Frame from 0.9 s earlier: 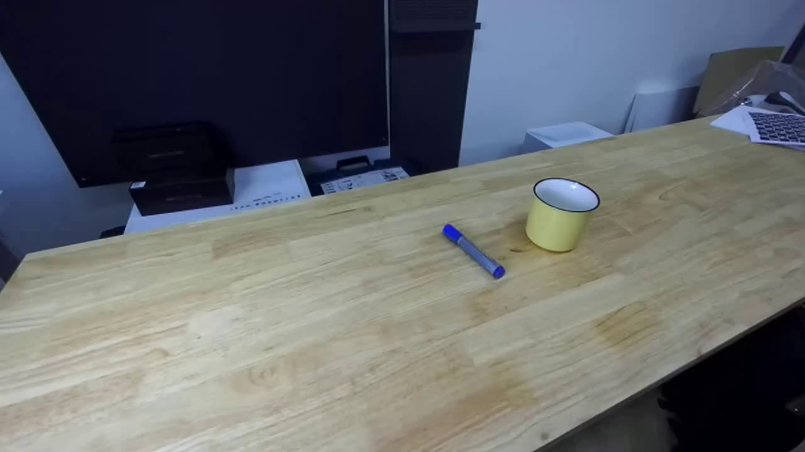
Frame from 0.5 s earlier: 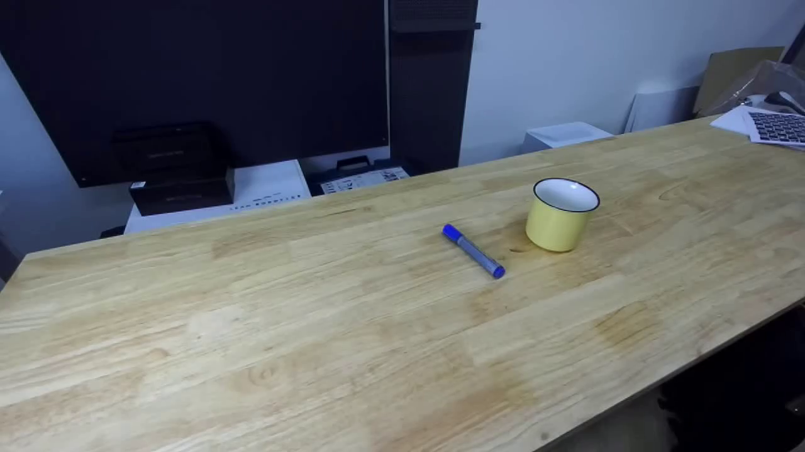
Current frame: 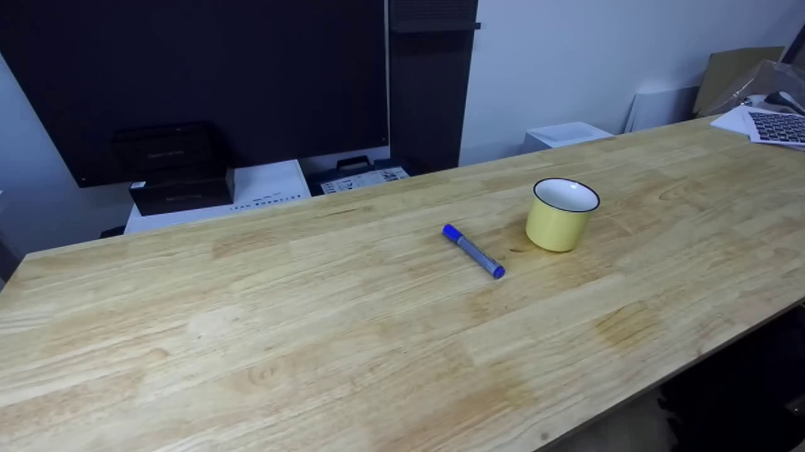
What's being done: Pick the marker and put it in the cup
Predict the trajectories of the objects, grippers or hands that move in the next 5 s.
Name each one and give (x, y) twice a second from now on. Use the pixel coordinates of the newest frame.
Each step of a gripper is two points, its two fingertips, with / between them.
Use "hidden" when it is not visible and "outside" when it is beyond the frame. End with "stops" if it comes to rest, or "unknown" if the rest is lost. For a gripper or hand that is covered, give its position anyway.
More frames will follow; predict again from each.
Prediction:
blue and grey marker: (474, 251) (474, 251) (474, 251) (474, 251) (474, 251) (474, 251) (474, 251) (474, 251) (474, 251) (485, 214) (496, 178)
gripper: outside outside (630, 61)/(581, 87) (587, 110)/(541, 138) (575, 117)/(528, 145) (509, 177)/(457, 198) (502, 222)/(453, 243) (501, 245)/(454, 265) (493, 252)/(463, 266) (481, 254)/(472, 258) (486, 220)/(476, 224)

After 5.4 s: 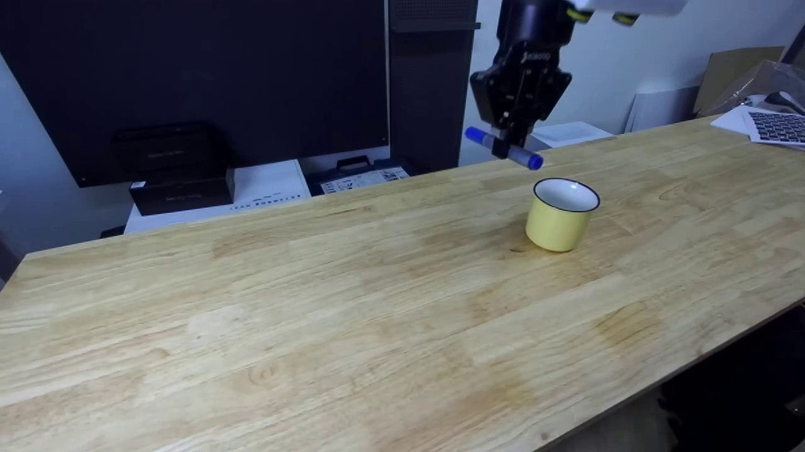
blue and grey marker: (504, 148) (575, 151) (645, 154) (609, 187) (591, 189) (592, 187) (600, 192) (605, 204) (595, 203) (581, 205) (567, 208)
gripper: (511, 155)/(499, 157) (647, 91)/(630, 92) (670, 149)/(653, 150) (616, 195)/(602, 196) (597, 194)/(584, 194) (600, 193)/(587, 193) (610, 199)/(596, 198) (614, 210)/(600, 209) (604, 212)/(591, 211) (590, 201)/(577, 200) (594, 197)/(559, 193)

